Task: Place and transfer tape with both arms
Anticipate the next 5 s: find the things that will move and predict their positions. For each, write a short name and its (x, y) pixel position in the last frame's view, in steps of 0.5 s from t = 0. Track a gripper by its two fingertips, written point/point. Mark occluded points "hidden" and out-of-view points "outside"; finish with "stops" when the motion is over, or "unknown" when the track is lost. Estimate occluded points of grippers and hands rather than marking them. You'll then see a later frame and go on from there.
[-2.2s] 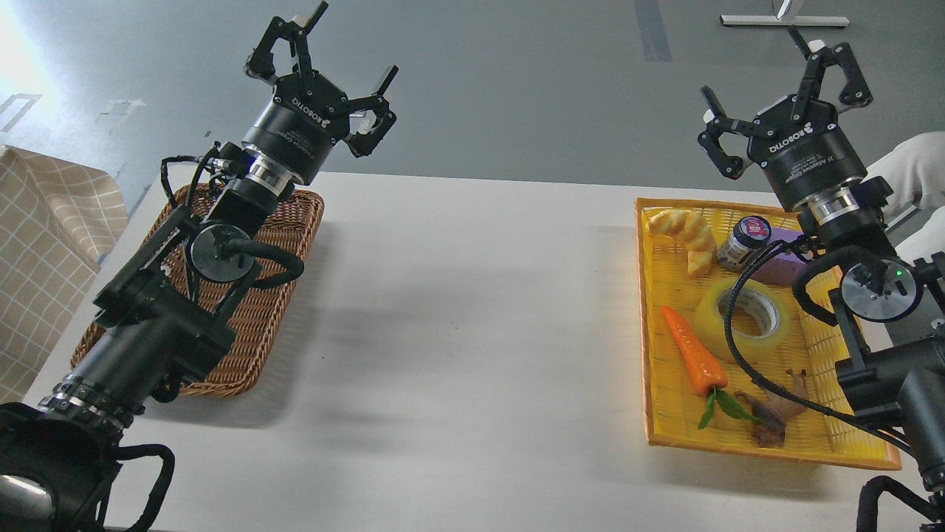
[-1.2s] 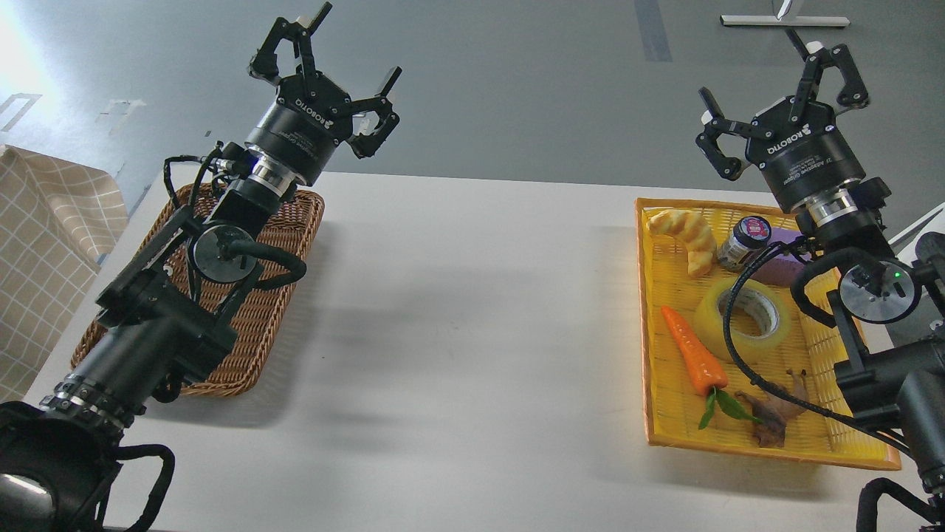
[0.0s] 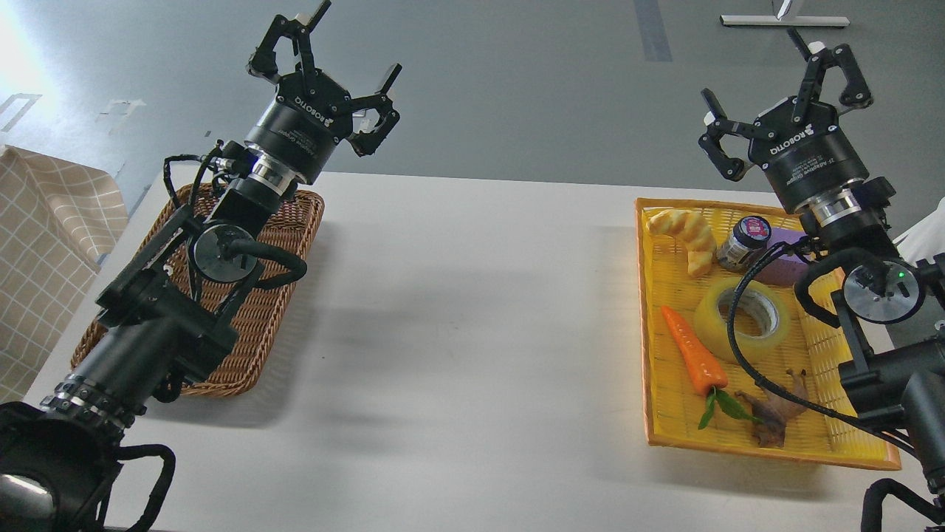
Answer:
robot's right gripper: (793, 31)/(712, 86) (789, 37)/(710, 92) (809, 41)/(739, 105) (766, 83)/(744, 150) (765, 116)/(785, 164) (802, 184)/(852, 208) (812, 208)/(868, 226) (803, 223)/(865, 229) (790, 251)/(852, 251) (785, 284)/(847, 279) (769, 292)/(828, 288)

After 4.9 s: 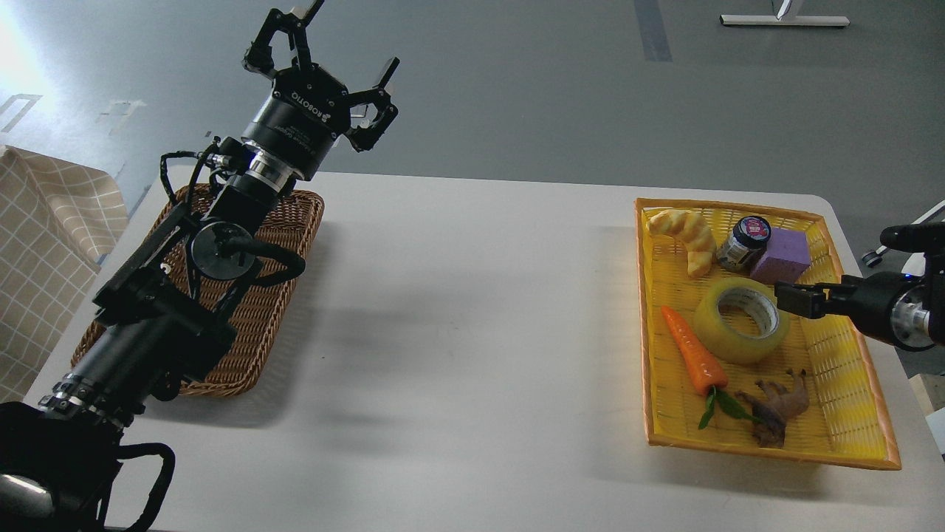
yellow tape roll: (741, 319) (741, 319) (741, 319) (740, 318) (740, 279) (720, 200) (641, 186) (550, 241) (508, 277) (490, 293) (494, 296)
robot's right gripper: (772, 290)/(831, 286) (751, 301)/(804, 295) (754, 311)/(782, 308) (766, 311)/(766, 311) (758, 278)/(758, 278) (758, 174)/(758, 174) (644, 184)/(644, 184) (555, 235)/(555, 235) (520, 270)/(520, 270) (501, 279)/(501, 279) (514, 284)/(514, 284)

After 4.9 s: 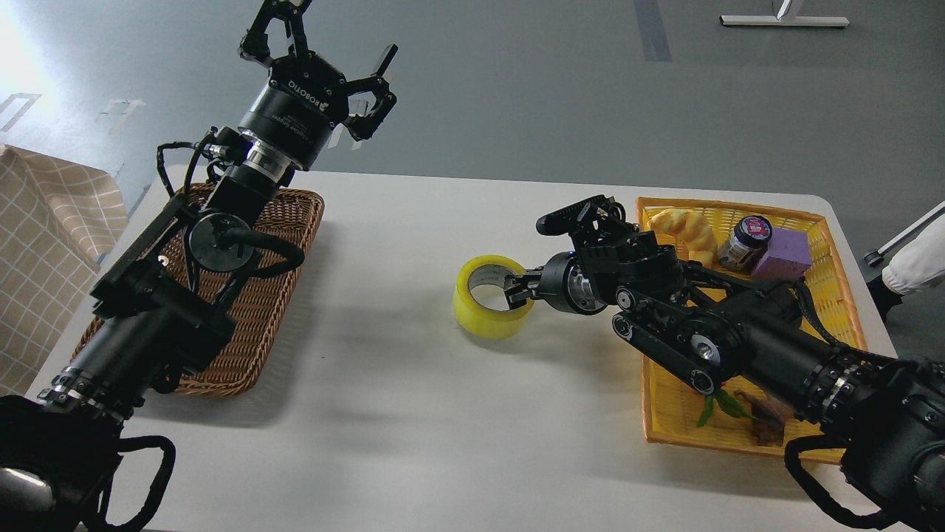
robot's right gripper: (513, 283)/(513, 283) (516, 282)/(516, 282) (512, 282)/(512, 282) (512, 283)/(512, 283) (509, 287)/(516, 284) (494, 299)/(532, 282) (469, 273)/(518, 260) (499, 206)/(546, 214) (661, 44)/(645, 108) outside/(772, 35) outside/(819, 28)

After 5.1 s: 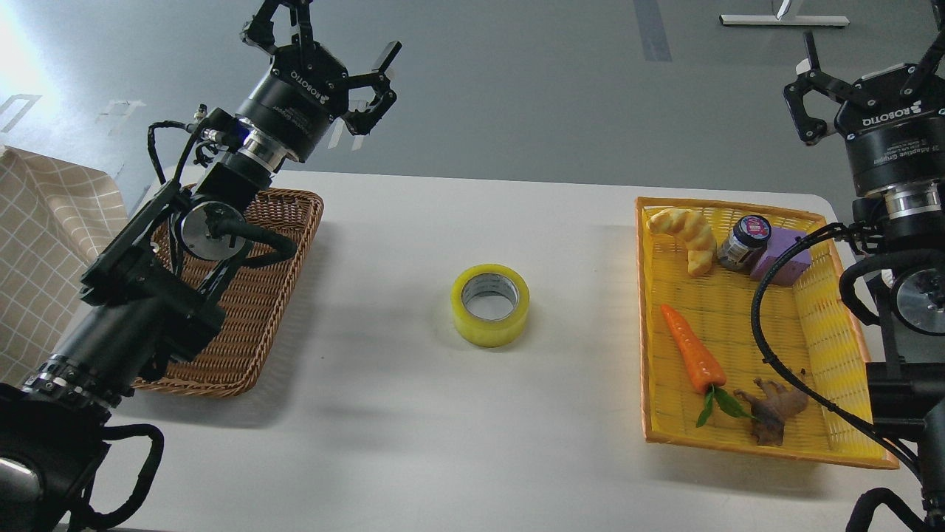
yellow tape roll: (490, 304) (490, 304) (490, 304) (490, 304) (490, 304) (490, 304) (490, 304) (490, 304) (490, 304) (490, 304) (512, 270)
robot's left gripper: outside/(393, 37) outside/(438, 57) (494, 111)/(454, 130) (493, 198)/(439, 183) (489, 246)/(440, 211) (502, 266)/(454, 232) (497, 280)/(449, 248) (495, 290)/(450, 261) (483, 297)/(448, 276) (469, 290)/(469, 290) (488, 249)/(488, 249)
robot's right gripper: outside/(819, 34) (926, 19)/(814, 56) (927, 44)/(817, 77) (929, 55)/(820, 85) (927, 60)/(819, 90) (928, 71)/(821, 100) (931, 77)/(824, 104) (933, 80)/(826, 106) (932, 82)/(825, 109) stops

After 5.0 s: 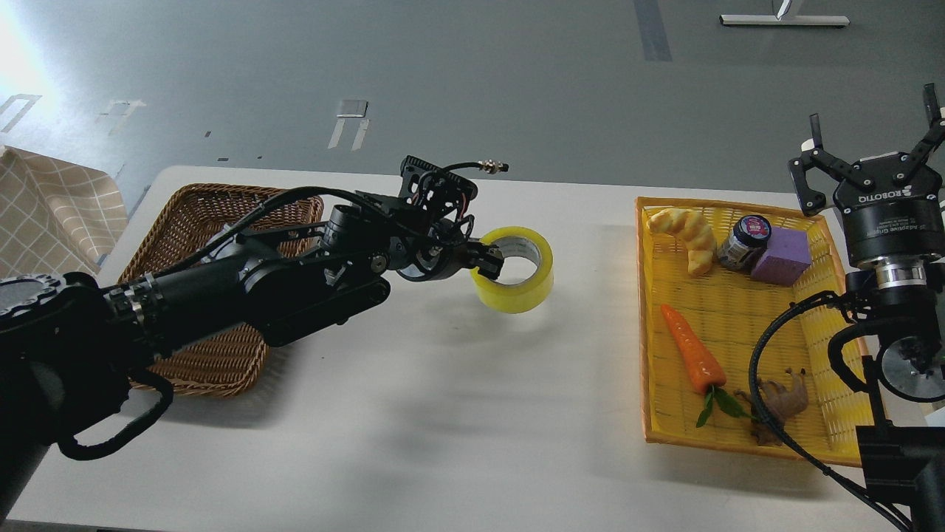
yellow tape roll: (512, 269) (439, 192) (333, 154) (253, 196) (215, 249) (204, 265) (211, 273) stops
robot's left gripper: (487, 245)/(487, 245) (399, 169)/(399, 169) (283, 140)/(283, 140) (206, 199)/(206, 199) (184, 240)/(184, 240) (171, 259)/(171, 259) (182, 267)/(182, 267) (204, 267)/(161, 268) (212, 200)/(164, 203) outside/(242, 31) outside
robot's right gripper: (930, 87)/(824, 113) (930, 89)/(824, 115) (930, 90)/(824, 116) (924, 92)/(820, 117) (915, 93)/(811, 118) (915, 93)/(812, 119) (914, 96)/(811, 121) (915, 97)/(812, 122) (915, 96)/(812, 121) (915, 81)/(811, 109) outside/(812, 17)

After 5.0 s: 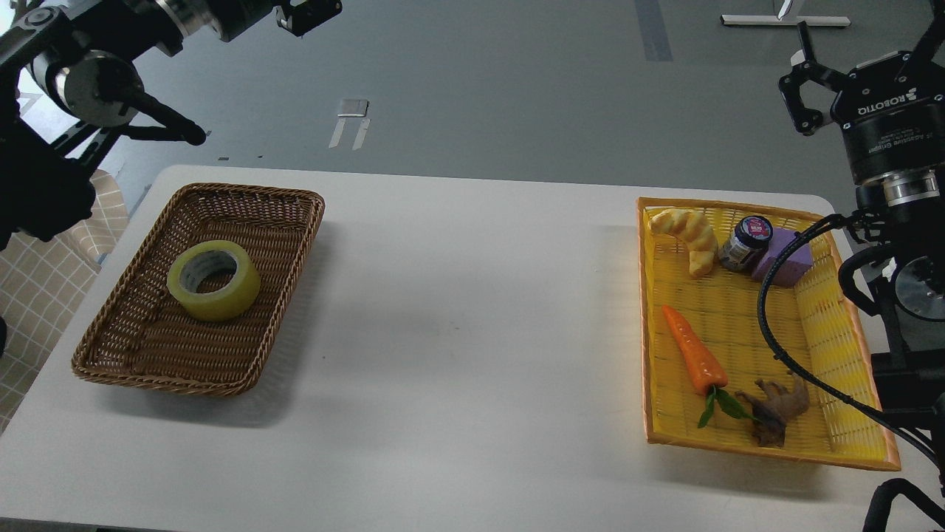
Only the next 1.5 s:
robot's left gripper: outside outside/(381, 27) outside/(406, 48) outside/(403, 51)
robot's right gripper: outside/(812, 15) outside outside/(785, 3) outside/(736, 30)

